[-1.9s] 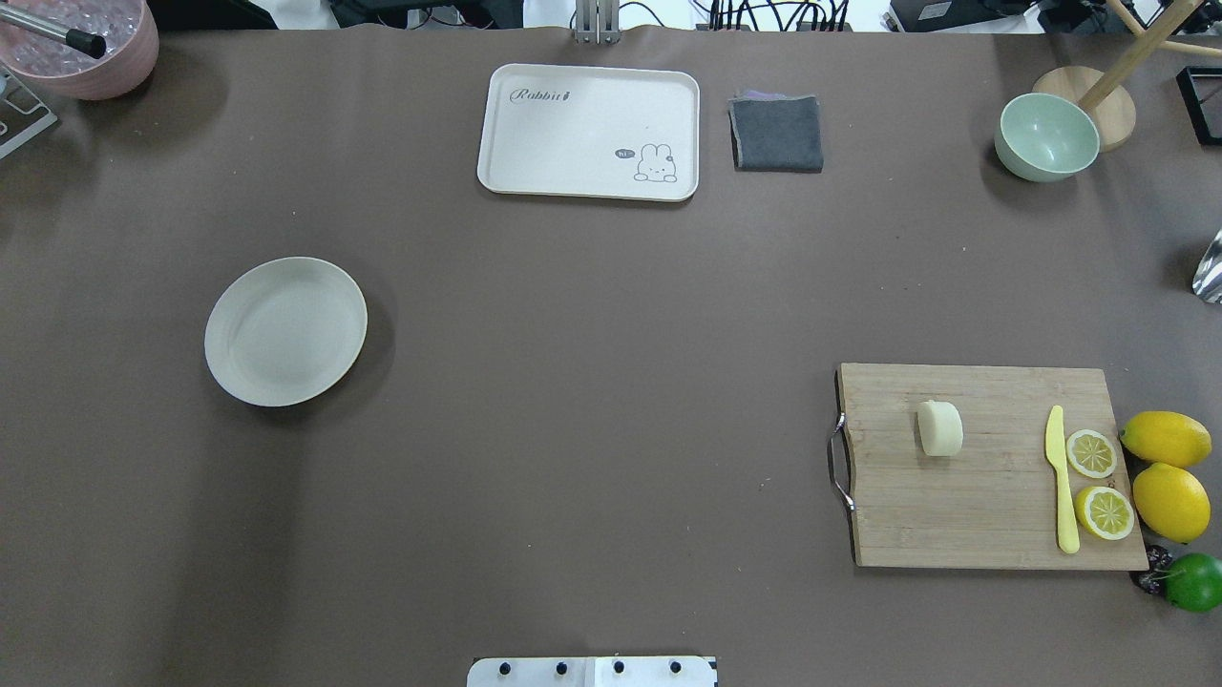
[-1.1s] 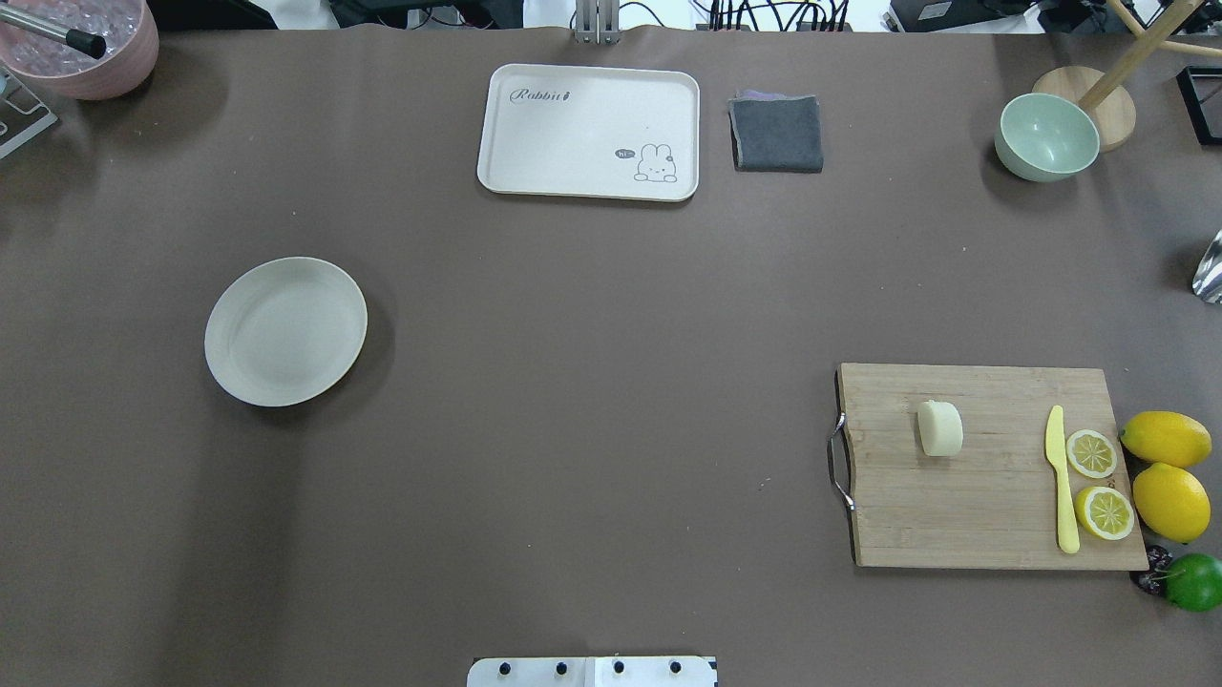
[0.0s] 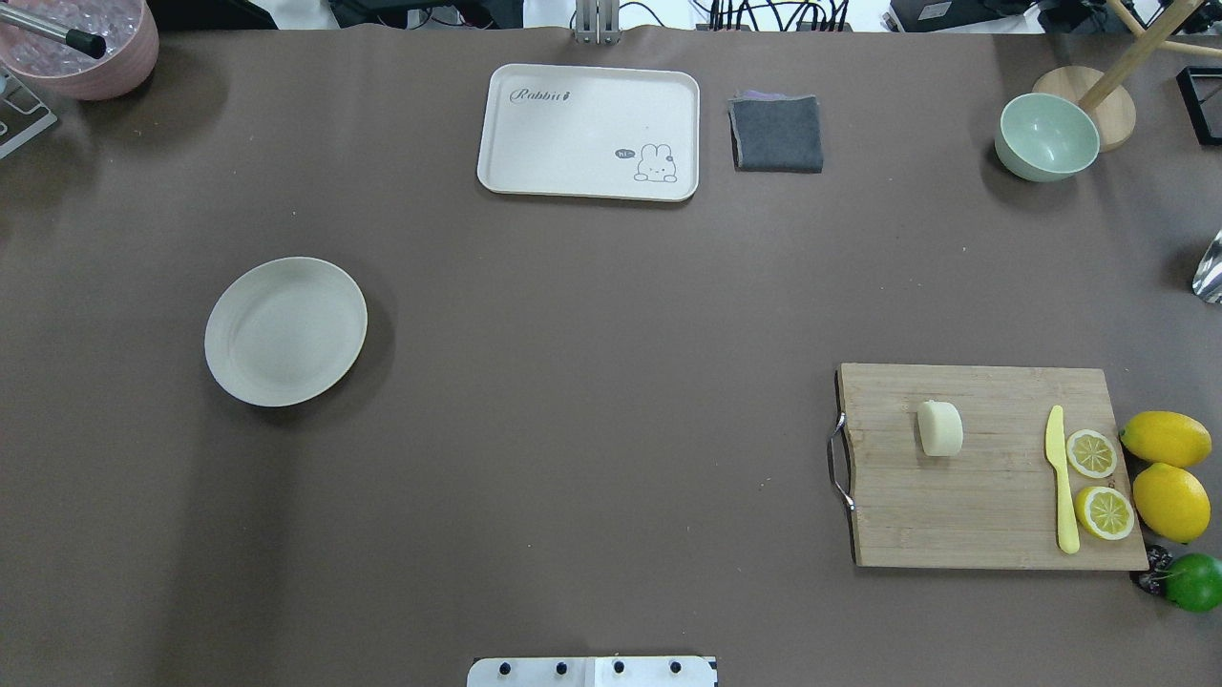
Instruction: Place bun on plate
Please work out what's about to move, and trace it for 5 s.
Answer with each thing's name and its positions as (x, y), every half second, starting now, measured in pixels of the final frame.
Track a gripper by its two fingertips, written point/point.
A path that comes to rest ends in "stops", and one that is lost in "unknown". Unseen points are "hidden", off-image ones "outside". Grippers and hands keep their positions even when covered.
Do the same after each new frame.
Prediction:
round cream plate: (286, 332) (286, 332) (286, 332) (286, 332) (286, 332) (286, 332) (286, 332) (286, 332) (340, 319) (486, 345) (567, 363)
robot's left gripper: outside outside outside outside outside/(31, 314) (128, 310)/(183, 320) (173, 320)/(220, 329) (205, 330)/(229, 335) (251, 314)/(254, 315) (413, 334)/(416, 334) (510, 373)/(513, 373)
robot's right gripper: outside outside outside outside outside outside outside outside outside outside (1212, 315)/outside

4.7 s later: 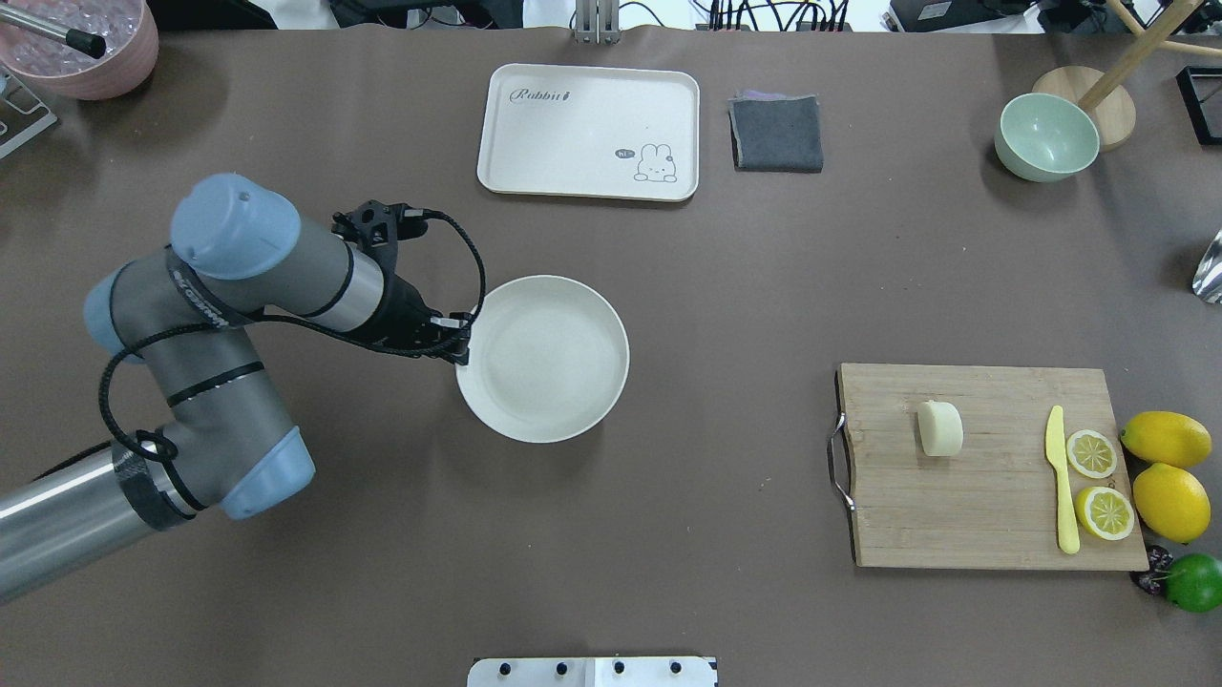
round cream plate: (542, 359) (579, 365) (613, 370) stops
white steamed bun: (939, 427) (939, 427) (939, 427) (939, 427) (939, 427) (935, 429) (875, 411) (801, 387) (622, 373) (613, 388) (614, 391)
robot's left gripper: (460, 357)/(463, 356) (523, 370)/(526, 370) (530, 367)/(533, 367) (522, 364)/(549, 362) (502, 358)/(566, 355) (501, 358)/(565, 355) (499, 354)/(563, 351) (384, 324)/(448, 319) (226, 319)/(292, 321) (204, 310)/(270, 313) (206, 308)/(272, 311)
robot's right gripper: outside (1148, 312)/(1211, 306) (967, 348)/(1039, 348) (906, 402)/(975, 399) (902, 418)/(965, 415) (916, 422)/(943, 420) (883, 403)/(904, 402) (750, 374)/(776, 373) (612, 365)/(638, 365) (599, 381)/(625, 381) (602, 385)/(637, 385)

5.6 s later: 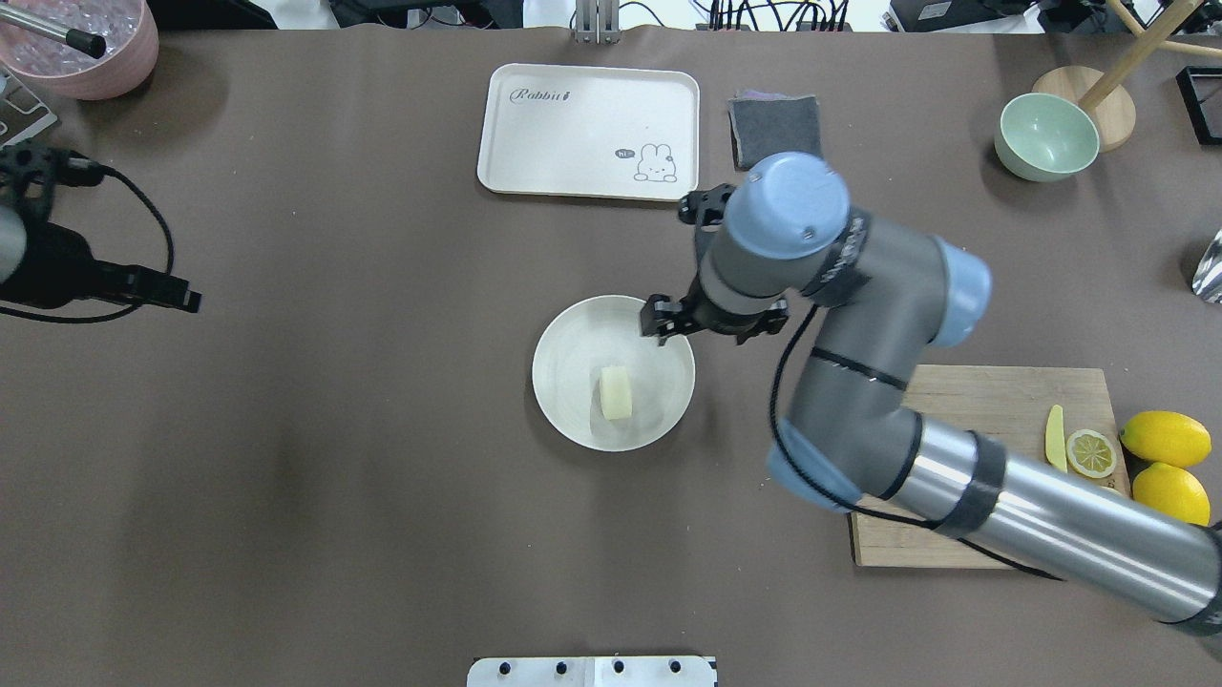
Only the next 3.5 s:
robot's left gripper: (129, 295)/(197, 303) outside outside outside outside outside stops
robot's right gripper: (663, 337)/(735, 335) (958, 255)/(1026, 241) outside outside outside outside stops

